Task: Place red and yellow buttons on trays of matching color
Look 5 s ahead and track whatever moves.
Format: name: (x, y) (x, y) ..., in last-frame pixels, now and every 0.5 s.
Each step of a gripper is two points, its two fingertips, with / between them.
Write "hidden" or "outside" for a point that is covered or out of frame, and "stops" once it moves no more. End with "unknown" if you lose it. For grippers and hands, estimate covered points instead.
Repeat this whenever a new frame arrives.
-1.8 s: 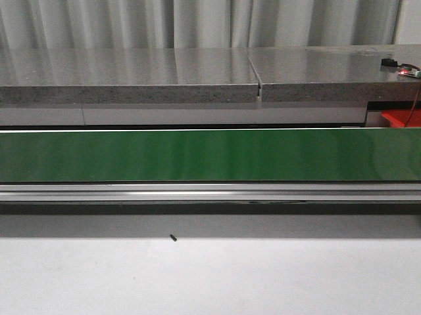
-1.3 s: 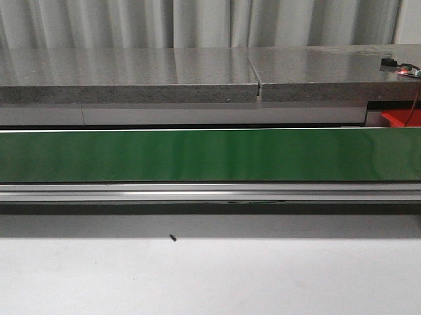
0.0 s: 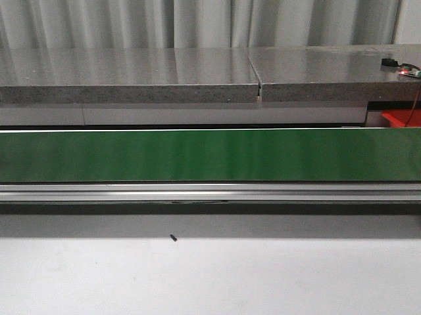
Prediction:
yellow push button with yellow tab: hidden hidden hidden hidden (4, 138) (13, 131) (27, 130) (46, 129) (65, 129) (84, 129) (103, 129)

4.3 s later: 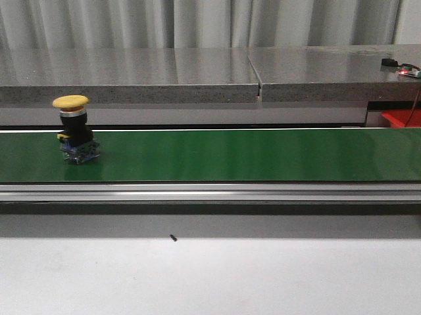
yellow push button with yellow tab: (76, 129) (95, 129) (114, 129) (134, 129) (154, 129) (173, 129) (193, 129) (213, 129) (231, 128) (249, 128) (267, 128)
yellow push button with black body: hidden hidden hidden hidden hidden hidden hidden (3, 138) (10, 133) (19, 130) (34, 129)

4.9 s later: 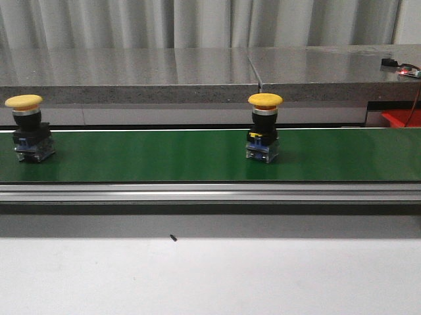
yellow push button with yellow tab: (264, 128) (282, 128) (305, 127) (343, 114) (380, 100) (403, 92) hidden hidden hidden hidden hidden
yellow push button with black body: (30, 129) (47, 129) (68, 128) (89, 128) (110, 128) (130, 128) (149, 128) (168, 127) (187, 127) (207, 127) (226, 127)
robot's right gripper: outside outside (328, 74)/(370, 80) (319, 110)/(357, 107) (331, 117)/(353, 116) outside outside outside outside outside outside

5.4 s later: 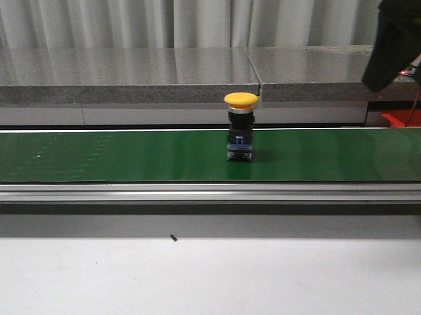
yellow push button with black body: (241, 127) (259, 127) (277, 126) hidden hidden hidden hidden hidden hidden hidden hidden
robot's right gripper: (382, 79)/outside (301, 110)/(337, 107) (261, 107)/(295, 104) (270, 111)/(290, 110) (398, 34)/outside outside outside outside outside outside outside

